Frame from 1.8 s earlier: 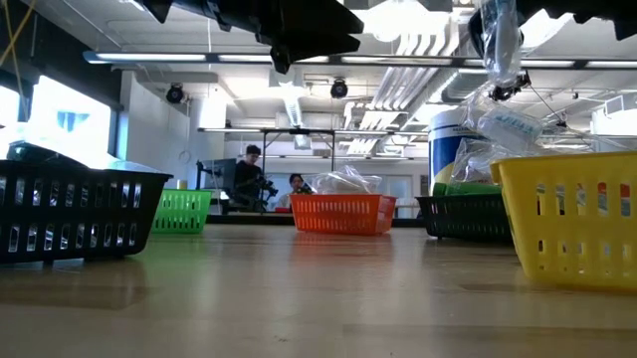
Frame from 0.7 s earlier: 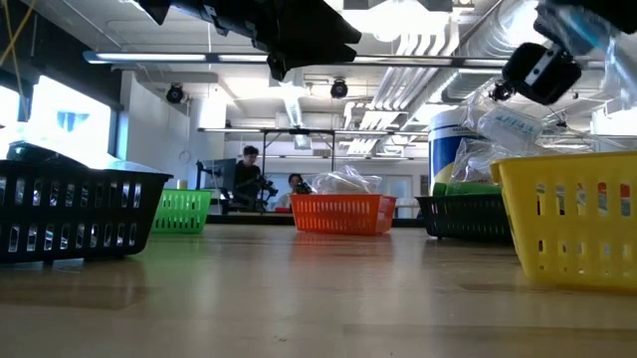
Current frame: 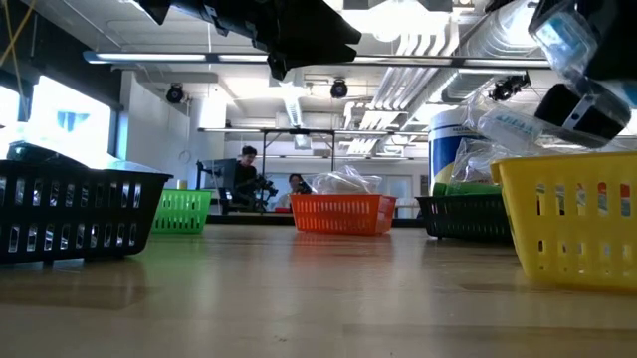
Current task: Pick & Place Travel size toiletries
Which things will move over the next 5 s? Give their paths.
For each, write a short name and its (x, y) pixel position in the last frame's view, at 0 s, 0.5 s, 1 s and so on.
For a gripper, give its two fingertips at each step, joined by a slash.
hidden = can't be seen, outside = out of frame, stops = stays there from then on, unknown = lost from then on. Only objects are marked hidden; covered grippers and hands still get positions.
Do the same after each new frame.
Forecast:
blue toothbrush in clear plastic bag: (585, 64) (594, 65) (603, 66) (590, 129) (582, 167) stops
robot's left gripper: (357, 55)/(362, 39) (357, 56)/(362, 39) (357, 56)/(362, 39) (357, 56)/(362, 39) (357, 56)/(362, 40) (352, 67)/(355, 54) (323, 88)/(322, 76) (290, 64)/(282, 52) (262, 75)/(252, 63) (204, 72)/(190, 58) (157, 59)/(136, 42)
robot's right gripper: (581, 80)/(580, 81) (594, 85)/(576, 107) outside/(604, 99) outside/(633, 94) outside/(551, 49) (482, 5)/(470, 19) (451, 11)/(451, 11) (440, 6)/(440, 6) (468, 5)/(468, 5) (494, 1)/(494, 1) outside

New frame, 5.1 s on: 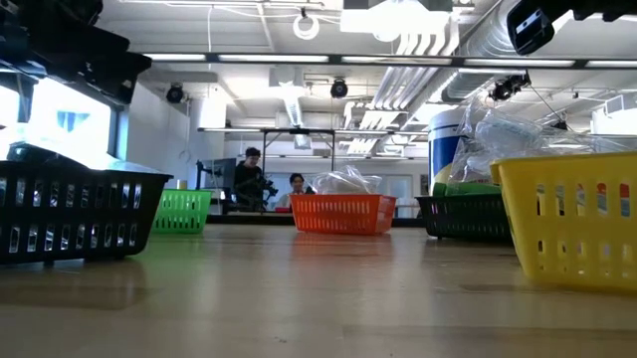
robot's left gripper: (151, 60)/(129, 43) (135, 59)/(111, 42) (138, 78)/(113, 66) (134, 81)/(108, 69) (136, 76)/(110, 64) stops
robot's right gripper: outside outside outside outside outside outside (545, 7)/(545, 7) (524, 66)/(524, 66) (524, 80)/(524, 80) stops

